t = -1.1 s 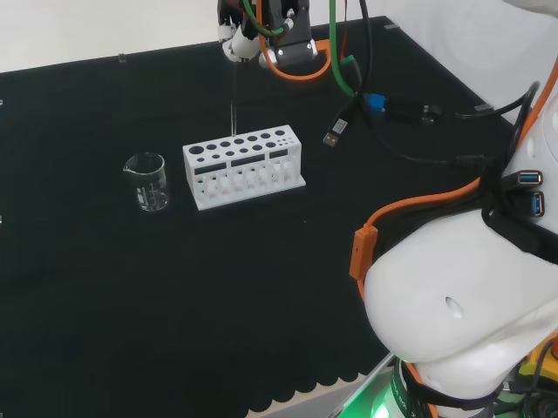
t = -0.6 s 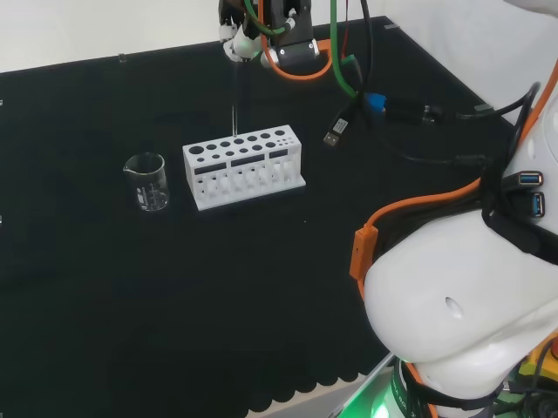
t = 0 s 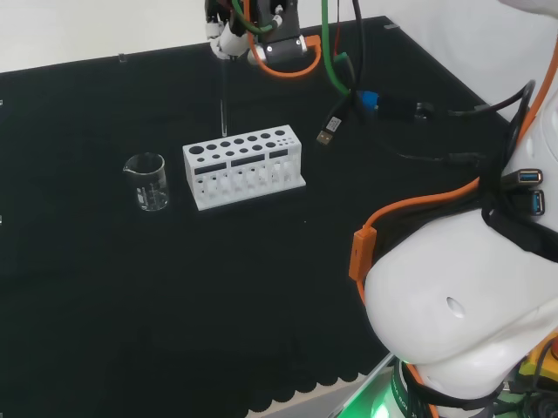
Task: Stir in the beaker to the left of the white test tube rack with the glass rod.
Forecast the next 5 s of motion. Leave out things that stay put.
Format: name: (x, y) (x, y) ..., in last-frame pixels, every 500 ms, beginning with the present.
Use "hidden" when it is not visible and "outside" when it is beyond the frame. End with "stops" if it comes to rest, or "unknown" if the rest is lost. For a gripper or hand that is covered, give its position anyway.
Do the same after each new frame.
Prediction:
glass stirring rod: (223, 95) (199, 96) (174, 99) (155, 104) (146, 110) (139, 115) (139, 121) (140, 127) (143, 136) (149, 143) (154, 145)
robot's hand: (229, 42) (205, 42) (172, 47) (159, 48) (145, 54) (137, 60) (143, 61) (138, 75) (142, 85) (145, 96) (152, 96)

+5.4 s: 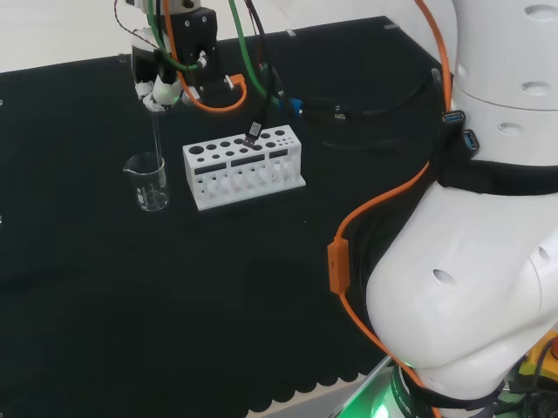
glass stirring rod: (158, 146) (146, 155) (133, 163) (136, 157) (139, 152) (146, 151) (154, 151) (157, 154) (143, 158) stops
robot's hand: (159, 97) (154, 109) (128, 114) (119, 115) (132, 105) (142, 101) (151, 101) (158, 105) (140, 110) stops

